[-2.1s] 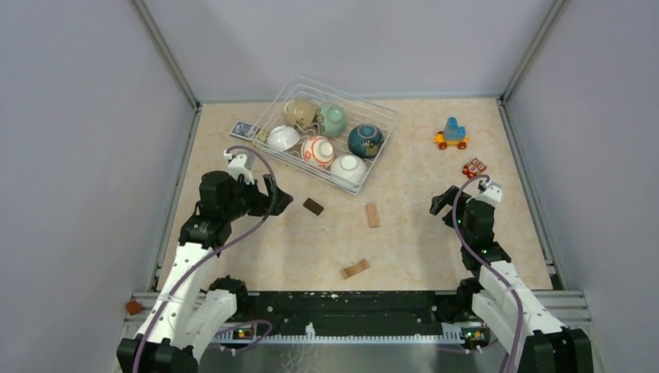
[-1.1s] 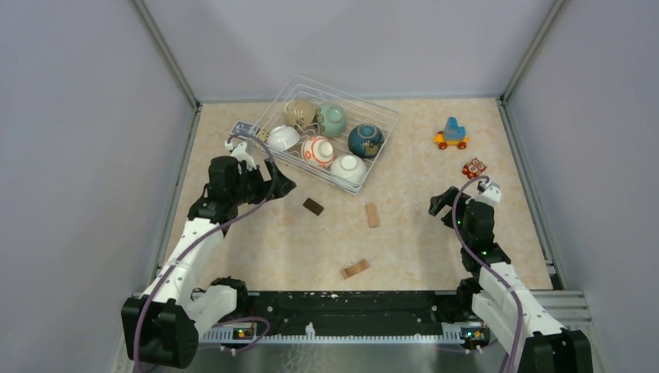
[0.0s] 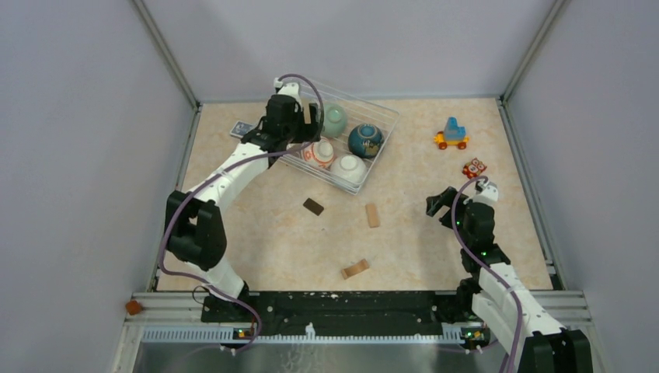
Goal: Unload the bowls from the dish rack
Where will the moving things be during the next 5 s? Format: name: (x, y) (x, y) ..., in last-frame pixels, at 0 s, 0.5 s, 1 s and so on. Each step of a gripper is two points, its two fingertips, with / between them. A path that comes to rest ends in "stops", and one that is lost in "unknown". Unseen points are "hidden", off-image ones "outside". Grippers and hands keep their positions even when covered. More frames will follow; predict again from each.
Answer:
small white bowl: hidden (283, 138) (283, 138) (283, 138) (281, 137) hidden hidden hidden hidden (295, 209) (295, 214)
robot's left gripper: (290, 130)/(317, 129) (271, 117)/(299, 123) (278, 122)/(302, 133) (278, 126)/(301, 140) (275, 129)/(295, 141) (272, 123)/(288, 132) (270, 107)/(289, 113) (255, 123)/(276, 123) (271, 182)/(288, 179) (284, 205)/(298, 198) (283, 212)/(300, 203)

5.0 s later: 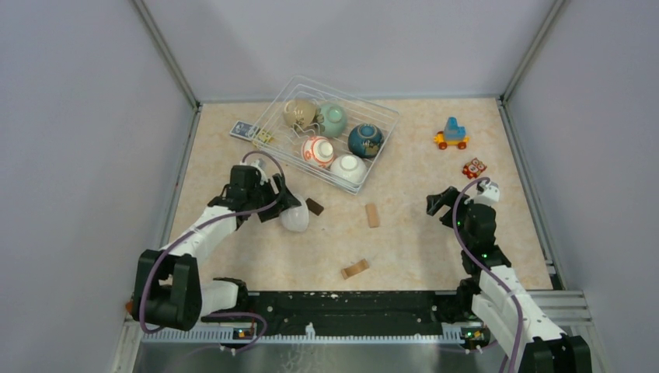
small white bowl: (295, 214) (287, 216) (284, 215) (274, 204) (256, 184) (243, 184) stops
robot's left gripper: (283, 213)/(300, 203) (272, 221)/(294, 209) (262, 222)/(280, 211) (268, 220)/(268, 220) (242, 198)/(242, 198) (232, 200)/(233, 198) (227, 198)/(243, 176) (273, 156)/(295, 149) (297, 143)/(320, 142) (299, 139)/(323, 141) (303, 147)/(326, 150)

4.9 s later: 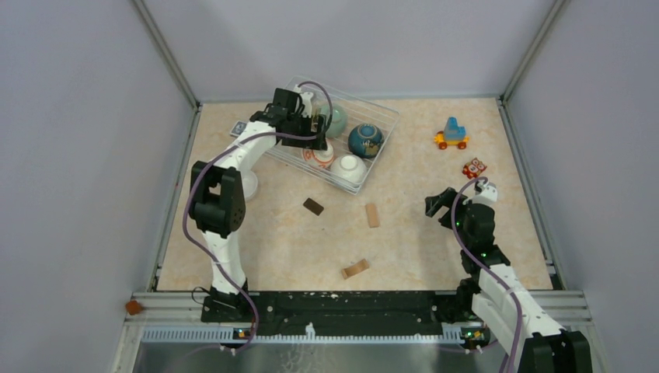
orange-patterned white bowl: (317, 151) (318, 154) (319, 152) (318, 144) (310, 155) (288, 184) (274, 202) (272, 207) (275, 211) (279, 211) (283, 210)
robot's left gripper: (303, 145)/(326, 148) (306, 146)/(325, 149) (308, 144)/(326, 147) (307, 134)/(326, 137) (296, 140)/(316, 144) (272, 180)/(294, 183) (259, 194)/(282, 191) (257, 199)/(281, 200) (262, 201)/(283, 205) (271, 203)/(294, 209) (290, 209)/(316, 215)

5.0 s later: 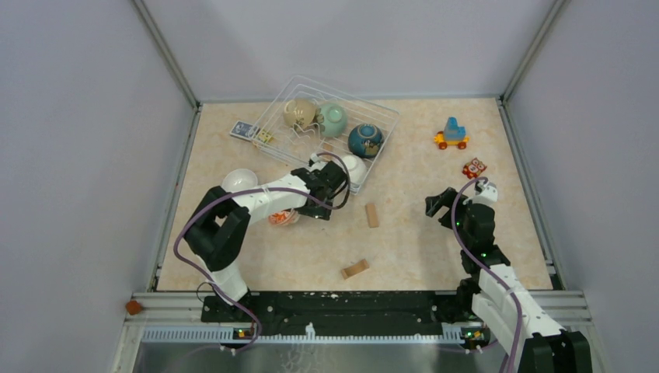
orange-patterned white bowl: (283, 210) (297, 212) (299, 213) (300, 213) (299, 213) (292, 212) (273, 208) (260, 208) stops
robot's left gripper: (291, 210)/(317, 215) (300, 206)/(327, 211) (287, 200)/(307, 199) (268, 214)/(285, 210) (274, 221)/(286, 218) (277, 216)/(277, 216) (257, 215)/(257, 215) (242, 222)/(247, 218) (231, 199)/(256, 183) (275, 188)/(296, 183) (311, 175)/(332, 176)

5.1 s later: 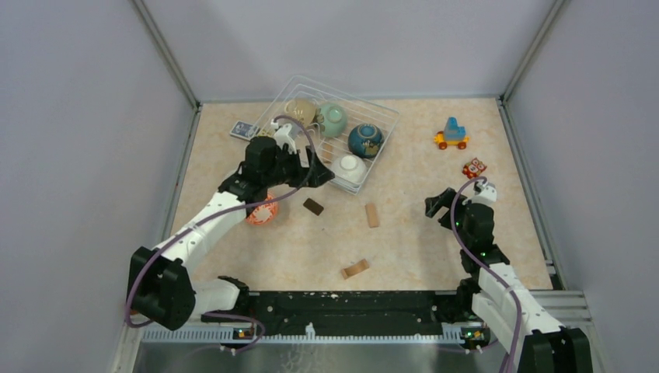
robot's left gripper: (312, 173)/(333, 174) (319, 143)/(341, 143) (315, 125)/(340, 125) (302, 117)/(328, 125) (298, 116)/(323, 125) (296, 109)/(320, 121) (292, 106)/(314, 118) (293, 104)/(313, 114) (289, 105)/(312, 115) (286, 106)/(304, 115) (284, 107)/(303, 114)

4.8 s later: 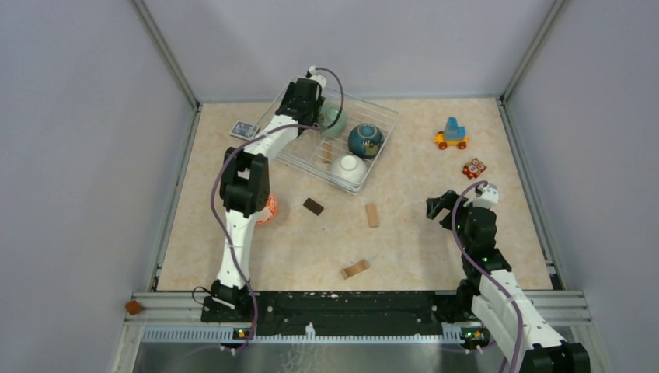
beige bowl: hidden hidden hidden hidden hidden hidden (282, 106) (283, 99) (292, 85) (320, 104) (341, 168)
robot's left gripper: (285, 107)/(303, 115) (278, 99)/(297, 106) (271, 85)/(284, 87) (266, 95)/(289, 100) (267, 113)/(284, 119) (270, 112)/(270, 112) (270, 109)/(270, 109) (267, 89)/(267, 89) (280, 79)/(280, 79) (296, 95)/(296, 95) (328, 169)/(328, 169)

